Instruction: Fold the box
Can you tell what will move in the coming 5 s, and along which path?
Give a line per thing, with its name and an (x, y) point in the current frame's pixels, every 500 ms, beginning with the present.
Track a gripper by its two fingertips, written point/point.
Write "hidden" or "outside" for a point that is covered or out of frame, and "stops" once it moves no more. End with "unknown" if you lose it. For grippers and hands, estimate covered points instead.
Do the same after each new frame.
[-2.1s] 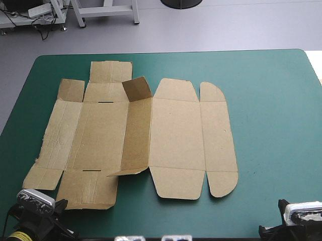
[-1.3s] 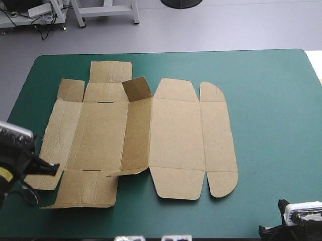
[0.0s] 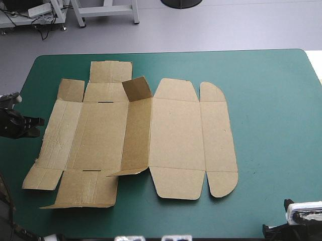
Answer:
brown cardboard box: (136, 137) (136, 137) (136, 137) (141, 135) (155, 132) (166, 131) (172, 130) (164, 132) (170, 147) (174, 153) (173, 160)
left gripper: (35, 128)/(39, 133) (41, 134)/(42, 139) (47, 140)/(45, 146) (57, 144)/(53, 148) (71, 144)/(68, 146) (81, 144)/(79, 145) (90, 134)/(88, 136) (94, 108)/(92, 109) (114, 111)/(112, 109) (132, 108)/(130, 106) (140, 112)/(139, 111)
right gripper: (286, 200)/(291, 200) (286, 200)/(291, 200) (286, 200)/(291, 200) (286, 200)/(291, 200) (286, 200)/(291, 200) (286, 200)/(291, 200) (285, 200)/(290, 200) (282, 200)/(287, 200) (283, 200)/(288, 200) (289, 200)/(294, 200) (298, 188)/(304, 187)

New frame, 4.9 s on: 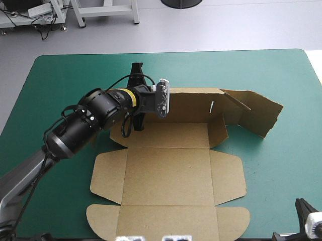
brown cardboard box: (174, 160) (171, 160) (167, 161) (167, 161) (167, 161) (164, 161) (163, 163) (163, 163) (162, 163) (165, 161) (168, 161)
left gripper: (138, 114)/(137, 111) (144, 105)/(143, 108) (141, 102)/(140, 106) (142, 99)/(141, 104) (142, 99)/(141, 104) (144, 100)/(143, 104) (148, 103)/(147, 107) (149, 104)/(148, 108) stops
right gripper: (297, 200)/(303, 199) (301, 157)/(307, 154) (276, 95)/(279, 90) (244, 71)/(245, 67) (238, 89)/(239, 86) (236, 106)/(238, 103) (233, 130)/(234, 127) (227, 131)/(229, 127) (222, 137)/(229, 129) (211, 124)/(222, 126) (215, 118)/(223, 118)

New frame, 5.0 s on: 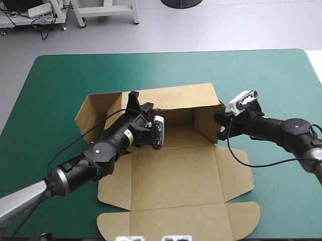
brown cardboard box: (169, 161) (174, 161) (175, 162) (176, 162) (177, 161) (179, 160) (182, 158) (183, 157) (183, 157) (183, 156) (177, 133)
left gripper: (152, 104)/(150, 108) (150, 96)/(150, 115) (130, 86)/(137, 99) (81, 85)/(90, 90) (38, 88)/(45, 88) (45, 104)/(50, 105) (53, 120)/(55, 123) (54, 125)/(56, 128) (54, 125)/(56, 129) (54, 125)/(56, 129) (51, 96)/(54, 99)
right gripper: (215, 117)/(223, 118) (218, 116)/(224, 117) (220, 114)/(226, 115) (225, 115)/(231, 116) (229, 115)/(236, 117) (226, 111)/(234, 113) (223, 106)/(232, 108) (233, 85)/(243, 87) (225, 99)/(236, 100) (220, 111)/(230, 110) (217, 78)/(224, 79)

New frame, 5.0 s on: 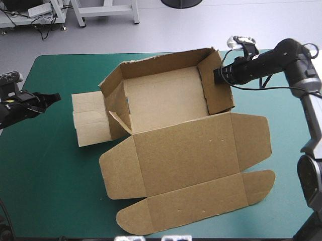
brown cardboard box: (177, 135) (166, 104) (169, 102) (172, 103) (174, 104) (177, 106) (174, 107) (169, 108) (163, 111) (154, 113) (151, 125)
left gripper: (50, 96)/(53, 100) (67, 83)/(70, 87) (78, 78)/(80, 82) (86, 77)/(88, 81) (92, 77)/(95, 82) (99, 78)/(101, 83) (100, 77)/(104, 84) (98, 77)/(105, 84) (93, 82)/(101, 87) (87, 80)/(96, 80) (91, 85)/(99, 84)
right gripper: (216, 80)/(223, 80) (235, 44)/(246, 47) (235, 44)/(245, 47) (231, 44)/(241, 47) (225, 44)/(235, 47) (220, 44)/(229, 47) (213, 45)/(222, 48) (206, 47)/(216, 49) (195, 50)/(203, 53) (194, 58)/(201, 61) (195, 74)/(202, 75)

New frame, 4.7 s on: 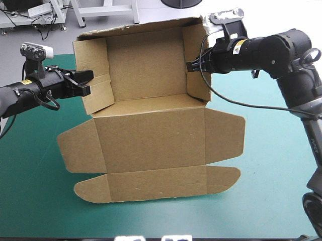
brown cardboard box: (149, 113) (153, 134) (156, 155) (161, 158) (164, 160) (165, 165) (165, 165) (165, 165) (164, 165) (197, 155) (262, 140)
left gripper: (85, 76)/(93, 74) (97, 92)/(104, 92) (109, 108)/(116, 109) (113, 112)/(119, 114) (114, 115)/(125, 116) (114, 110)/(131, 110) (101, 104)/(120, 105) (74, 123)/(93, 128) (55, 142)/(74, 150) (48, 154)/(67, 162) (43, 153)/(64, 161)
right gripper: (196, 63)/(204, 65) (194, 82)/(201, 82) (192, 101)/(198, 100) (194, 103)/(199, 102) (196, 102)/(204, 100) (197, 98)/(208, 96) (196, 93)/(209, 91) (198, 97)/(211, 95) (198, 101)/(208, 98) (233, 93)/(239, 91) (292, 76)/(298, 76)

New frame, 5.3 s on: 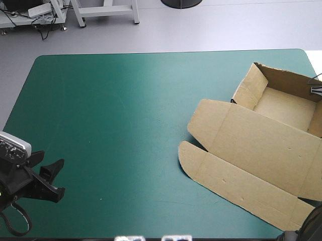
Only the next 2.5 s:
left gripper: (44, 153)/(64, 161) (42, 153)/(61, 159) (43, 155)/(57, 160) (58, 193)/(70, 192) (63, 205)/(74, 203) (63, 205)/(74, 203)
right gripper: outside outside outside (284, 145)/(297, 145) (273, 186)/(284, 186) (272, 189)/(284, 189)

